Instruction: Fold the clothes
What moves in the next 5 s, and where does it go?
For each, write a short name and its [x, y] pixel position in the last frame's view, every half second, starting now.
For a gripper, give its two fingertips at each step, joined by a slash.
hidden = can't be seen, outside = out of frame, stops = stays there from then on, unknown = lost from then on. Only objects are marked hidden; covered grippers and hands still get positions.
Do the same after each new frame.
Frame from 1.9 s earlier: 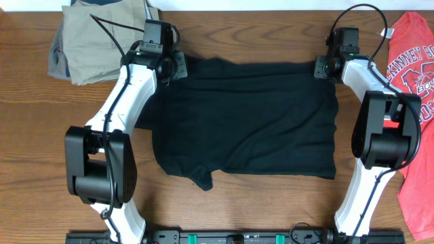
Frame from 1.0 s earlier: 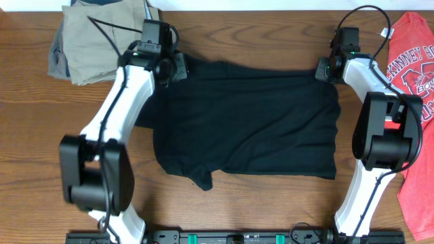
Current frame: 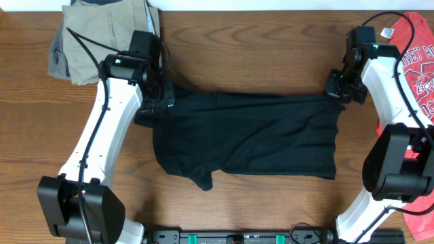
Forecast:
black t-shirt: [239, 133] [238, 136] [238, 136] [238, 136] [238, 136] [238, 136] [238, 136] [238, 136] [237, 136] [232, 136] [228, 136]
robot's left gripper: [161, 104]/[162, 104] [155, 115]/[160, 115] [152, 125]/[167, 123] [164, 120]/[182, 117] [167, 121]/[185, 119] [170, 128]/[187, 126] [174, 125]/[188, 124] [182, 125]/[183, 125] [170, 121]/[171, 121] [152, 123]/[152, 123] [139, 126]/[140, 126]
robot's right gripper: [336, 99]/[336, 99] [335, 114]/[335, 114] [317, 114]/[332, 117] [309, 112]/[339, 119] [298, 120]/[327, 125] [296, 120]/[324, 125] [296, 119]/[323, 125] [296, 119]/[323, 125] [296, 119]/[323, 125] [295, 122]/[324, 128] [290, 122]/[318, 128]

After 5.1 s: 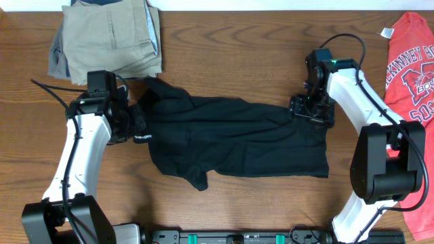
black t-shirt: [228, 136] [228, 136] [228, 136] [230, 135] [230, 135] [232, 135] [235, 136] [234, 136] [232, 136] [221, 139] [211, 141]
robot's left gripper: [139, 126]/[140, 125] [139, 122]/[140, 121] [139, 122]/[140, 122] [139, 121]/[140, 121] [138, 121]/[140, 120] [156, 121]/[158, 120] [172, 121]/[178, 120] [163, 126]/[168, 125] [150, 131]/[152, 130] [131, 137]/[132, 137] [123, 136]/[123, 135]
robot's right gripper: [292, 121]/[316, 127] [292, 129]/[308, 133] [314, 130]/[314, 130] [331, 124]/[331, 124] [331, 132]/[336, 134] [317, 133]/[329, 137] [295, 126]/[300, 126] [293, 133]/[294, 133] [297, 136]/[300, 137] [295, 126]/[312, 130] [297, 128]/[310, 131]

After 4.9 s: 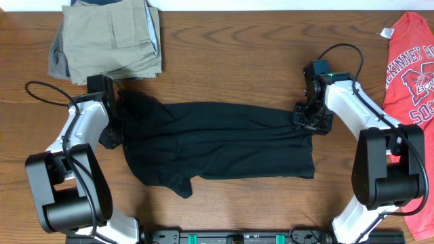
robot's left gripper: [123, 136]/[123, 135] [123, 136]/[123, 135] [123, 136]/[123, 135] [123, 136]/[123, 135] [123, 136]/[123, 135] [128, 135]/[131, 133] [127, 141]/[154, 128] [139, 140]/[159, 133] [135, 138]/[152, 132] [144, 140]/[145, 139] [137, 119]/[137, 118]
robot's right gripper: [296, 128]/[312, 132] [304, 128]/[304, 128] [316, 117]/[316, 117] [318, 114]/[318, 114] [319, 112]/[319, 112] [326, 106]/[326, 106] [326, 100]/[326, 100] [326, 99]/[326, 99] [326, 99]/[326, 99] [326, 98]/[326, 98] [329, 87]/[329, 87]

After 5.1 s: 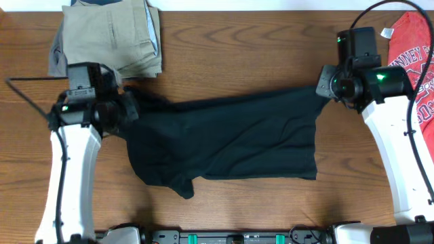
black t-shirt: [217, 137] [227, 114] [233, 104] [234, 104] [232, 111] [231, 116] [231, 118] [231, 119] [232, 119] stops
robot's left gripper: [133, 109]/[134, 109] [121, 50]/[122, 50] [145, 31]/[146, 31] [138, 35]/[139, 34] [145, 47]/[145, 47] [149, 76]/[150, 76] [148, 93]/[151, 92] [149, 104]/[151, 103] [151, 91]/[152, 91] [184, 95]/[184, 95] [176, 103]/[177, 103]
robot's right gripper: [331, 83]/[331, 83] [346, 43]/[346, 43] [353, 45]/[353, 45] [349, 54]/[349, 54] [344, 65]/[344, 65] [342, 86]/[342, 86] [336, 97]/[336, 97] [324, 105]/[340, 111] [319, 99]/[333, 105] [312, 101]/[312, 101] [308, 113]/[308, 113]

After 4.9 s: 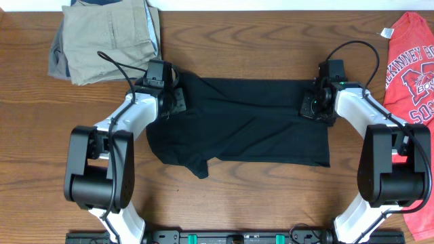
black t-shirt: [235, 121] [231, 120] [225, 119] [223, 119] [220, 119] stops
robot's left gripper: [178, 102]/[178, 102] [168, 102]/[169, 102] [152, 109]/[153, 109] [140, 105]/[142, 105] [124, 140]/[156, 128] [144, 166]/[165, 158] [169, 168]/[180, 165] [185, 171]/[200, 168] [188, 177]/[189, 176] [186, 155]/[193, 154] [196, 143]/[196, 143]
robot's right gripper: [308, 114]/[308, 114] [309, 114]/[309, 114] [313, 113]/[313, 113] [317, 98]/[319, 99] [312, 105]/[333, 111] [292, 124]/[324, 132] [289, 127]/[320, 137] [280, 126]/[311, 136] stops

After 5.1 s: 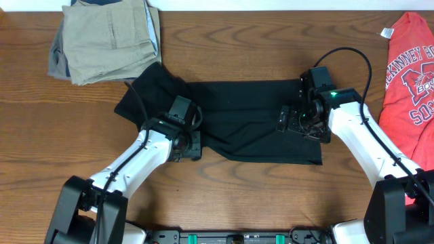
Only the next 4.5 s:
robot's left gripper: [193, 149]/[194, 149] [192, 135]/[193, 135] [185, 126]/[215, 128] [173, 147]/[199, 147] [179, 155]/[202, 153] [192, 155]/[197, 154] [191, 149]/[192, 149] [203, 116]/[213, 118] [194, 121]/[205, 122] [184, 148]/[196, 146]

